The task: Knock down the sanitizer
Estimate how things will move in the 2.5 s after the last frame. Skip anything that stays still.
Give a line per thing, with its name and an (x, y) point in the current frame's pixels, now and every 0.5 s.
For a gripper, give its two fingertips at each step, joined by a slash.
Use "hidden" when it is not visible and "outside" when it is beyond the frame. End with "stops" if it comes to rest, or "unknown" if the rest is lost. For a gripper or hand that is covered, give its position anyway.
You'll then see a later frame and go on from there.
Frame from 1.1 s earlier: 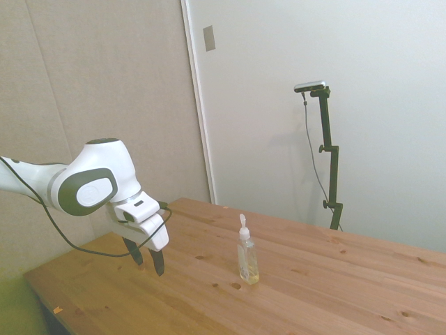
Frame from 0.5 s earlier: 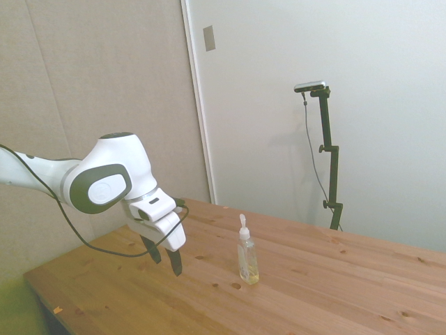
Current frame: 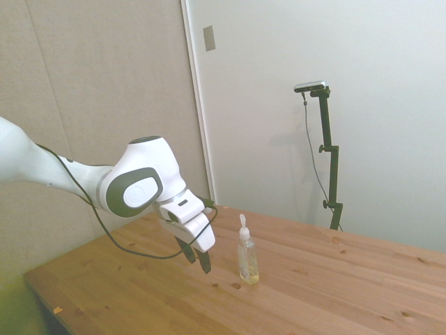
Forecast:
clear sanitizer pump bottle: (247, 255) (247, 255) (256, 255) (265, 255) stops
robot gripper: (193, 262)/(208, 272) (213, 264)/(220, 269) (237, 255)/(241, 259) (261, 247)/(263, 248) (269, 241)/(271, 242) (262, 239)/(267, 242)

